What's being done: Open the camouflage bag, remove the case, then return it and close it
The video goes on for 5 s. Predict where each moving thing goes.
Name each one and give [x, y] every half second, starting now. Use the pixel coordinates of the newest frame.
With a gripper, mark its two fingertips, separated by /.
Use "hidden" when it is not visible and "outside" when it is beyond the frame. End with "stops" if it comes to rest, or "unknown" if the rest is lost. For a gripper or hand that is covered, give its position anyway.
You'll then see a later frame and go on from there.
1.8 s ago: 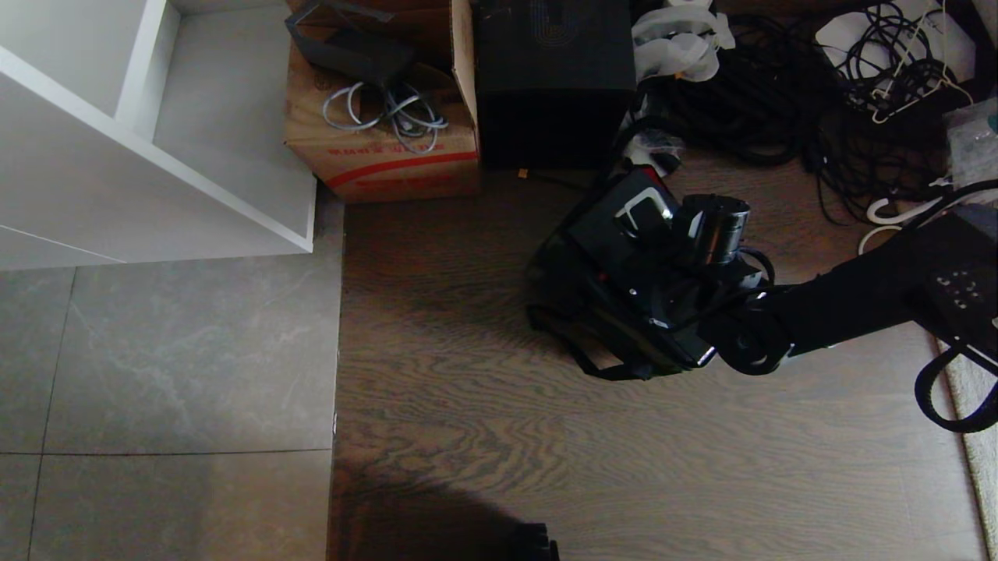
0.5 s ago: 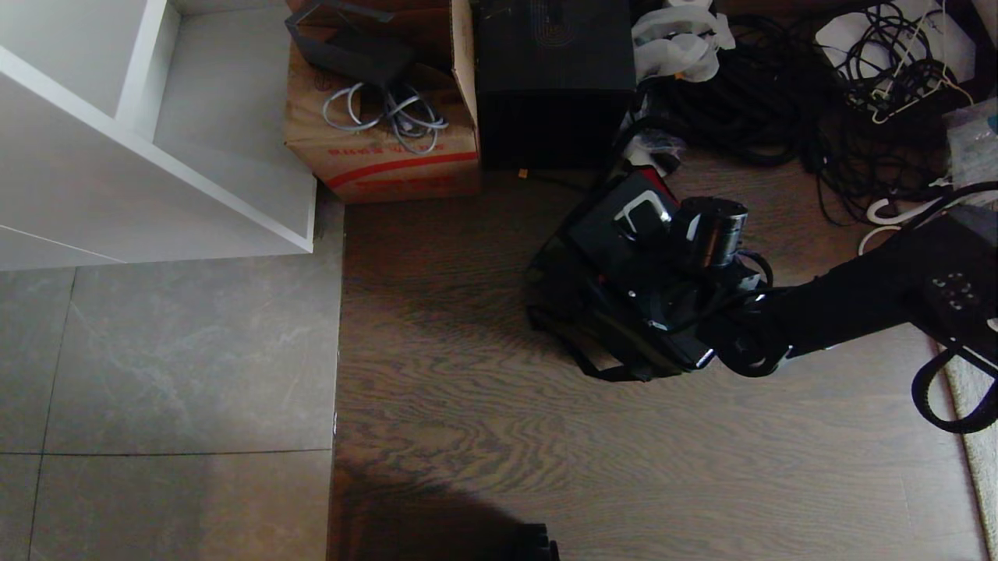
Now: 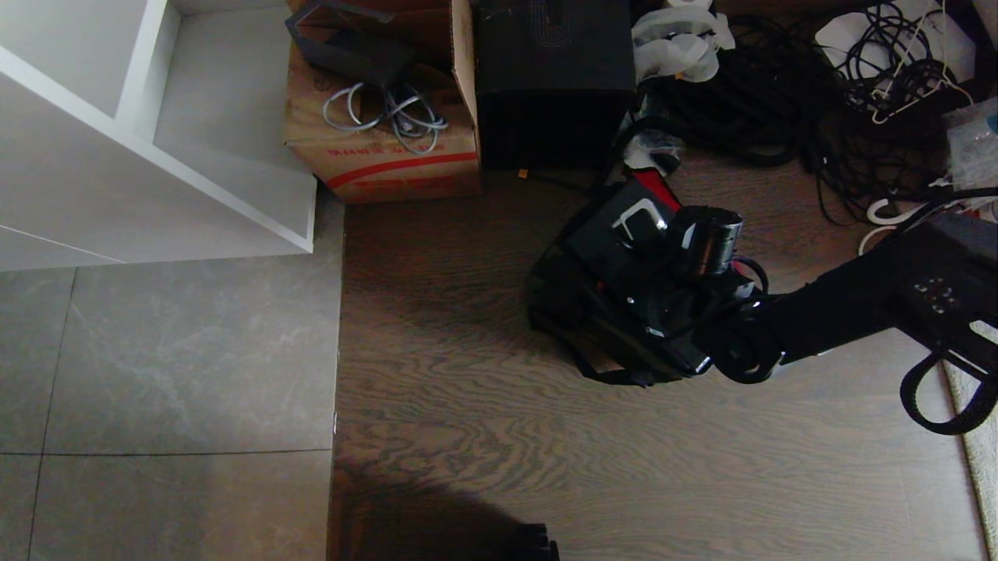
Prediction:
camouflage bag: [630, 279] [631, 280] [632, 280] [632, 280] [632, 277] [635, 266] [651, 250] [650, 255] [649, 274] [635, 293] [634, 295]
black case with handle: [644, 280] [641, 285] [643, 283] [646, 280] [651, 274] [659, 261] [677, 239] [677, 244] [671, 265] [655, 286] [649, 292]
robot's right gripper: [686, 224]/[693, 220] [682, 226]/[689, 222] [676, 234]/[683, 229] [671, 241]/[678, 237] [679, 223]/[686, 219] [689, 205]/[697, 200] [718, 169]/[727, 163] [719, 178]/[727, 172] [713, 186]/[721, 179] [690, 229]/[697, 223] [678, 242]/[687, 236]

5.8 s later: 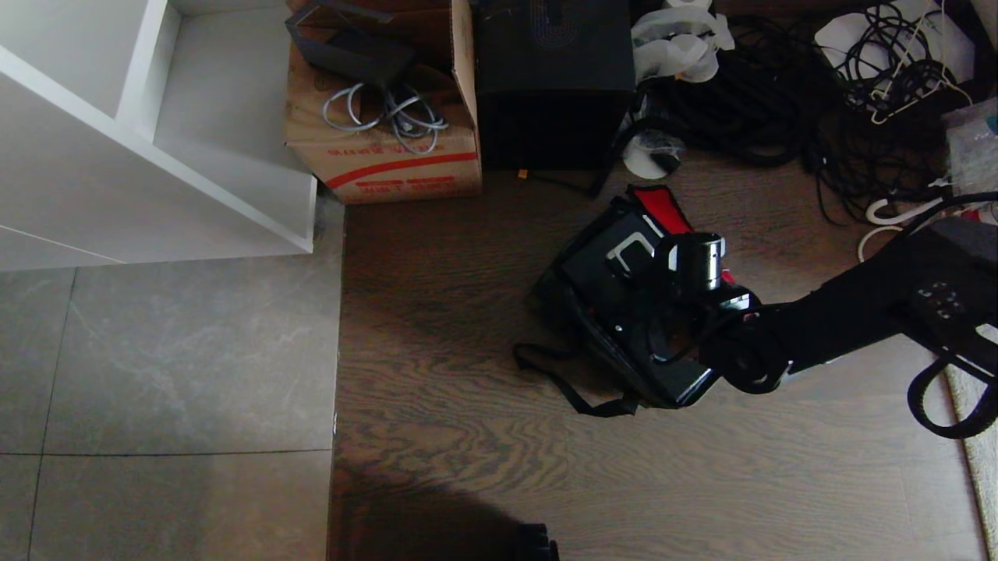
camouflage bag: [633, 298] [636, 304] [632, 302] [629, 293] [635, 284] [645, 275] [630, 284] [605, 292] [583, 297] [576, 299] [574, 300]
black case with handle: [639, 301] [633, 310] [635, 305] [649, 289] [661, 277] [671, 267] [654, 277] [624, 290] [598, 294] [590, 299] [589, 301]
robot's right gripper: [666, 263]/[674, 258] [646, 272]/[654, 267] [649, 266]/[657, 261] [666, 241]/[676, 235] [690, 206]/[701, 198] [698, 209]/[709, 201] [684, 216]/[694, 209] [639, 234]/[649, 226] [599, 244]/[609, 236] stops

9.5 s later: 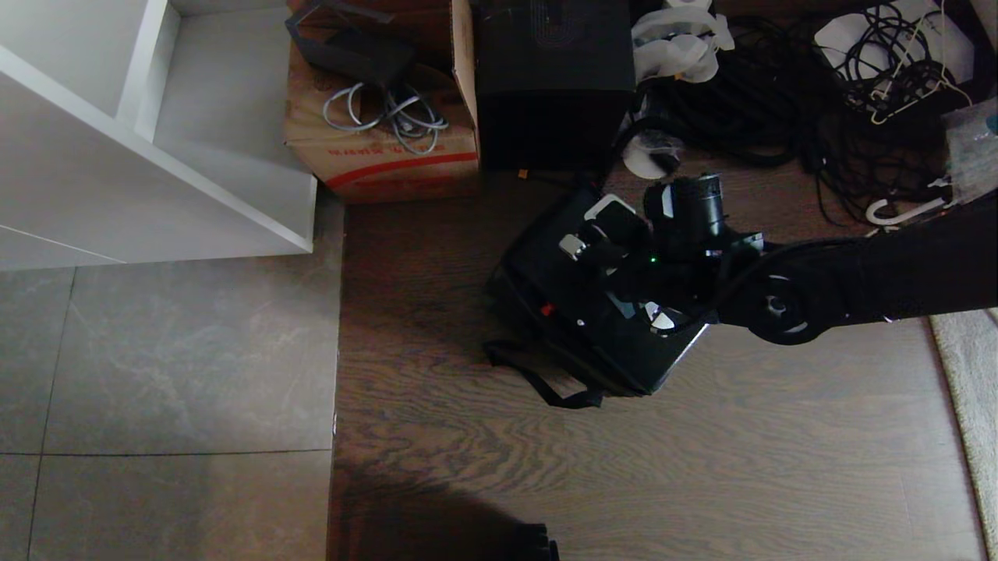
camouflage bag: [593, 291] [605, 293] [611, 313] [613, 323] [615, 342] [613, 332] [617, 307] [619, 302] [622, 298] [626, 293] [630, 287]
black case with handle: [605, 293] [613, 304] [610, 326] [611, 336] [612, 356] [611, 345] [618, 318] [621, 311] [625, 305] [632, 298] [637, 290]
robot's right gripper: [611, 249]/[621, 241] [618, 266]/[627, 259] [613, 307]/[620, 300] [619, 332]/[625, 326] [619, 351]/[625, 344] [623, 320]/[630, 314] [632, 286]/[656, 266] [635, 284]/[672, 251] [642, 261]/[688, 225] [648, 258]/[700, 222] [658, 245]/[700, 218]

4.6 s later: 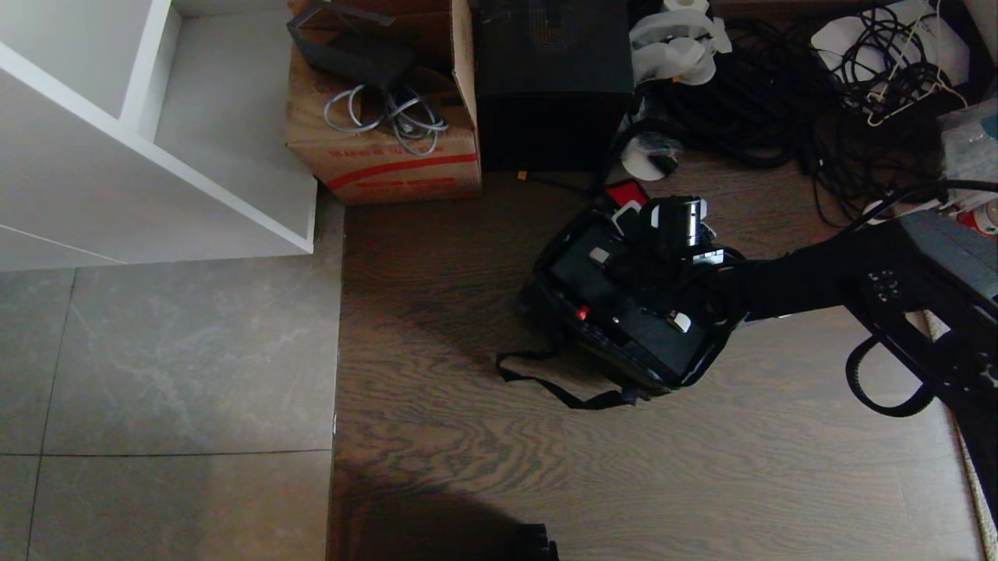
camouflage bag: [627, 291] [630, 286] [642, 276] [645, 255] [643, 242] stops
black case with handle: [633, 296] [638, 289] [650, 277] [666, 246] [694, 211] [733, 183] [797, 182] [835, 224] [829, 260] [820, 278] [815, 283]
robot's right gripper: [649, 256]/[701, 220] [661, 244]/[696, 221] [678, 230]/[684, 227] [696, 186]/[703, 182] [726, 120]/[736, 115] [779, 97]/[790, 91] [868, 97]/[880, 91] [921, 158]/[933, 152] [900, 201]/[910, 196] [886, 230]/[899, 224] [854, 279]/[901, 254]

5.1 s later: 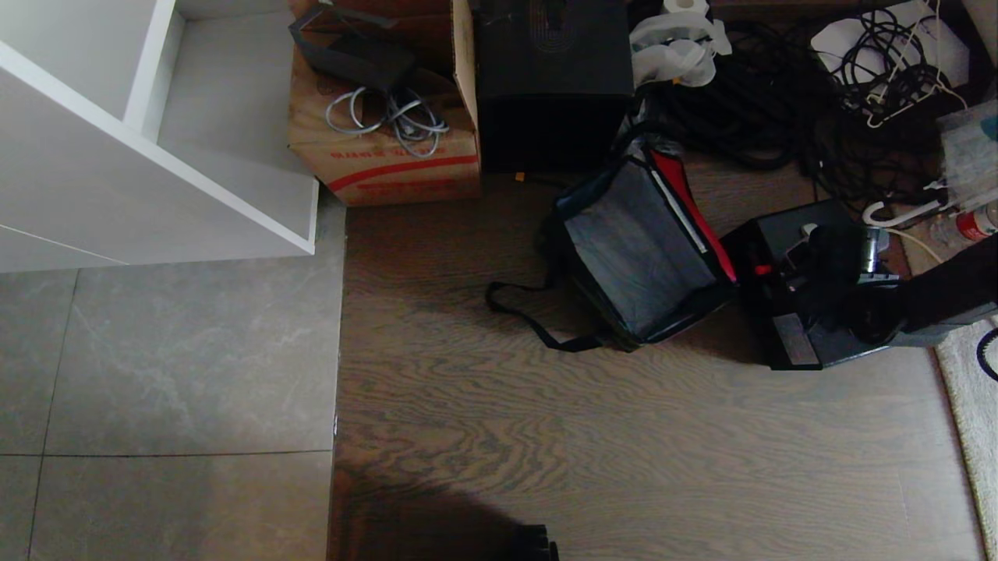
robot's right gripper: [849, 291]/[897, 264] [824, 305]/[855, 284] [920, 297]/[922, 295] outside outside outside outside outside stops

